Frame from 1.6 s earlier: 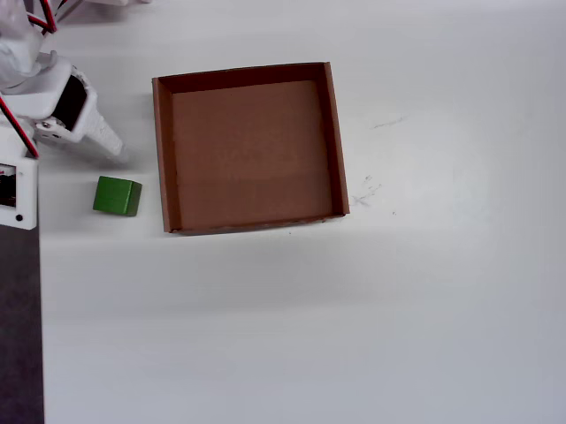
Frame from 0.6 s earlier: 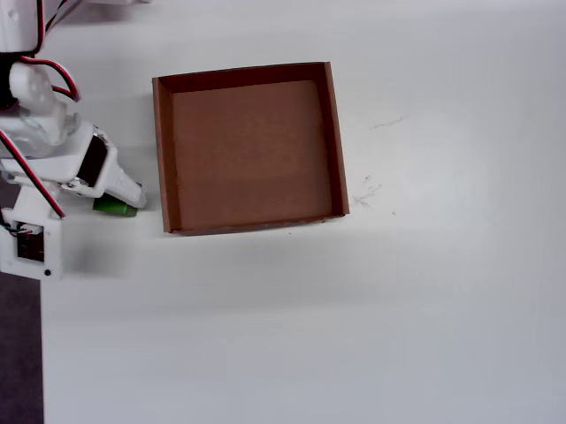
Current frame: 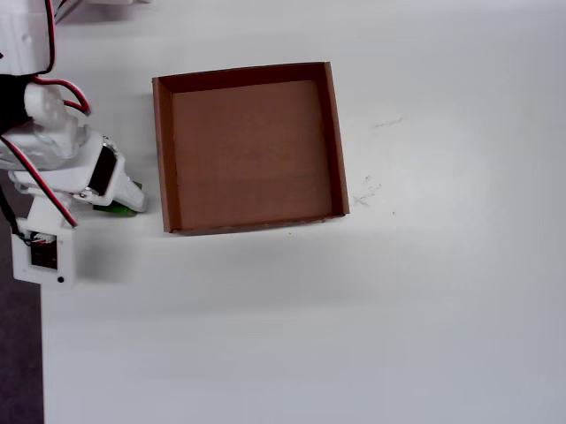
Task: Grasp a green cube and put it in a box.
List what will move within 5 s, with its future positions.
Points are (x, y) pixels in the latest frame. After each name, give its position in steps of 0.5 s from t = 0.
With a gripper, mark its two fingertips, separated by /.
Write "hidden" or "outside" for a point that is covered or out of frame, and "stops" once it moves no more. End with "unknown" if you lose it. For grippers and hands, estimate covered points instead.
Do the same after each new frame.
green cube: (117, 196) (134, 192) (151, 187) (164, 184) hidden hidden hidden hidden hidden (226, 133) (226, 133)
white robot gripper: (143, 209)/(92, 199) (160, 202)/(111, 195) (177, 194)/(130, 191) (194, 183)/(150, 185) (215, 160)/(175, 171) (235, 136)/(200, 157) (246, 123)/(210, 150) (223, 109)/(182, 131) (180, 91)/(135, 101) (138, 73)/(88, 72) (137, 79)/(88, 76)

